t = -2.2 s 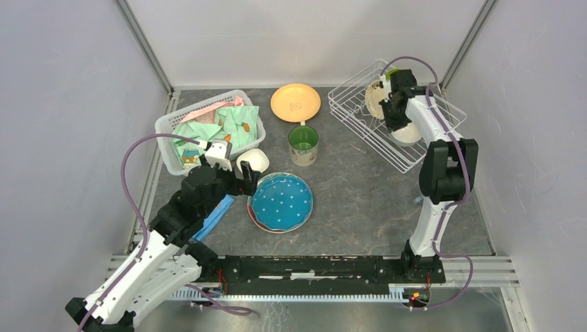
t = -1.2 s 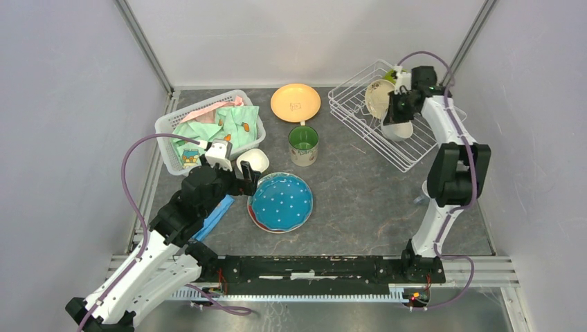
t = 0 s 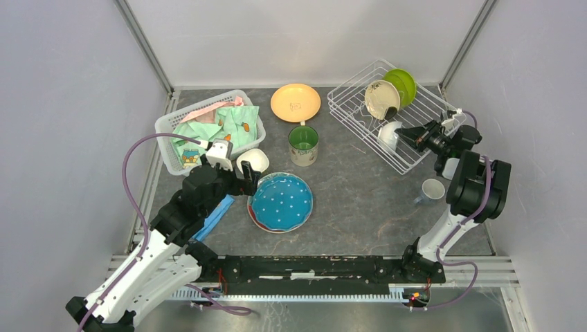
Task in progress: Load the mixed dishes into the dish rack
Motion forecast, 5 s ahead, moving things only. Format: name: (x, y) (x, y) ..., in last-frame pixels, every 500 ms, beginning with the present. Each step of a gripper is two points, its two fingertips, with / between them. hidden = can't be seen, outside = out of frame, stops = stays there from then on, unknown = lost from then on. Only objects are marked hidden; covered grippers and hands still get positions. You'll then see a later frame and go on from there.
white wire dish rack: (395, 116) (395, 116) (400, 117) (400, 117) (400, 117) (400, 117) (400, 117) (400, 117) (401, 118) (404, 121) (406, 122)
right gripper: (395, 130)/(398, 134) (400, 133)/(402, 137) (404, 133)/(406, 137) (400, 130)/(402, 133) (394, 127)/(397, 131) (394, 127)/(397, 130) (399, 130)/(403, 134) (404, 133)/(406, 136) (408, 135)/(410, 138) (409, 137)/(413, 142) (405, 130)/(413, 136)

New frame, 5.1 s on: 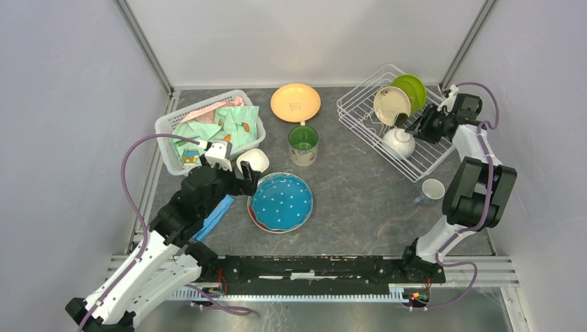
white bowl: (399, 143) (400, 143) (408, 148) (408, 147) (408, 143) (409, 140) (411, 136) (416, 131) (419, 128) stops
right gripper: (405, 127)/(413, 135) (395, 134)/(405, 139) (413, 134)/(421, 138) (415, 135)/(421, 140) (407, 147)/(414, 153) (409, 144)/(415, 150) (401, 142)/(408, 149) (409, 135)/(417, 142) (417, 132)/(424, 138) (422, 129)/(429, 135) (425, 126)/(432, 132)

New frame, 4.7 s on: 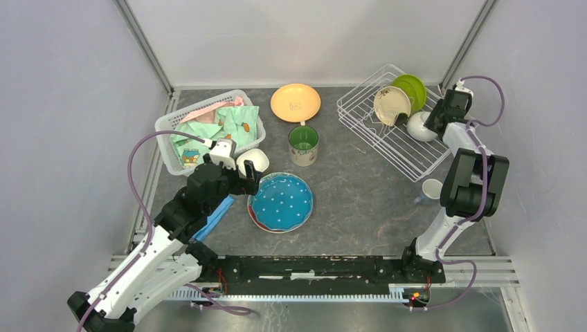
small blue-grey mug: (430, 192) (430, 192) (430, 192) (430, 192) (430, 192) (430, 192) (415, 189) (378, 186) hidden hidden hidden
right gripper: (425, 125)/(431, 131) (425, 127)/(432, 133) (426, 149)/(434, 156) (425, 167)/(433, 174) (421, 177)/(430, 182) (419, 183)/(427, 187) (406, 185)/(413, 189) (376, 183)/(384, 188) (372, 184)/(381, 190) (369, 185)/(378, 192) (366, 186)/(375, 194)

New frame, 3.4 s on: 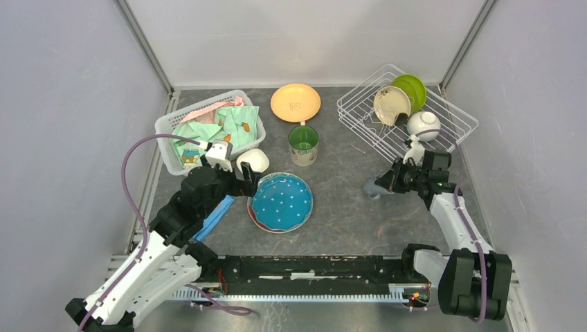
right gripper: (376, 183)/(384, 188) (373, 184)/(381, 190) (370, 185)/(378, 192) (367, 186)/(375, 194) (364, 187)/(372, 196) (361, 188)/(369, 197) (357, 189)/(366, 199) (354, 190)/(363, 201) (351, 191)/(359, 203) (350, 192)/(358, 204) (350, 186)/(358, 198)

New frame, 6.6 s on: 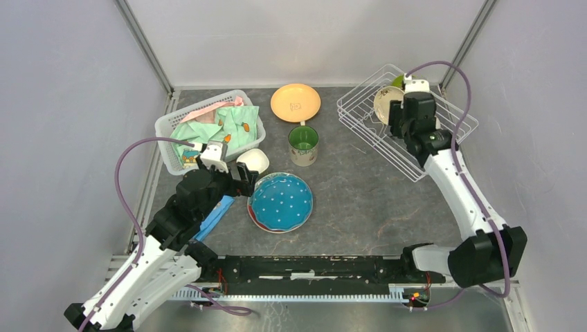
small blue-grey mug: hidden (437, 123) (443, 124) (437, 128) (438, 133) (438, 137) (436, 140) (437, 139) (438, 142) hidden hidden
left gripper: (240, 163)/(256, 172) (240, 163)/(256, 172) (243, 163)/(257, 172) (248, 162)/(260, 172) stops
right gripper: (392, 130)/(402, 136) (420, 121)/(430, 129) (440, 117)/(450, 126) (438, 120)/(444, 134) (435, 125)/(443, 140) (434, 129)/(442, 143) (433, 132)/(441, 146) (435, 127)/(442, 141) (427, 115)/(435, 132) (404, 122)/(411, 136) (379, 130)/(386, 141)

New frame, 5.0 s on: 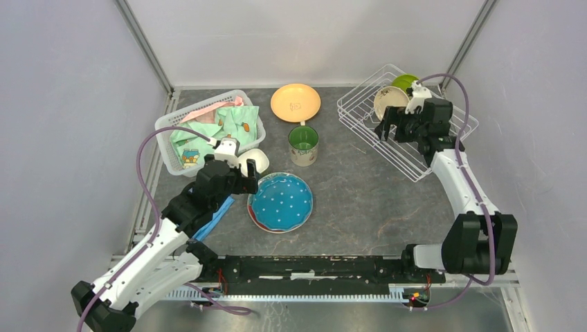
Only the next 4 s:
floral mug with green interior: (304, 145) (304, 145) (304, 145) (304, 145) (304, 146) (304, 151) (315, 136) (322, 141) (327, 152)
left gripper: (250, 160)/(257, 173) (249, 160)/(255, 173) (276, 125)/(279, 140) (295, 133)/(302, 139) (311, 141)/(319, 139) (308, 148)/(316, 145) (311, 124)/(321, 132) (313, 132)/(324, 142) (315, 152)/(325, 161)
right gripper: (377, 131)/(384, 141) (351, 147)/(360, 156) (349, 150)/(355, 161) (351, 154)/(357, 166) (352, 156)/(360, 169) (354, 153)/(361, 168) (347, 144)/(361, 161) (345, 140)/(356, 154) (346, 138)/(349, 149)

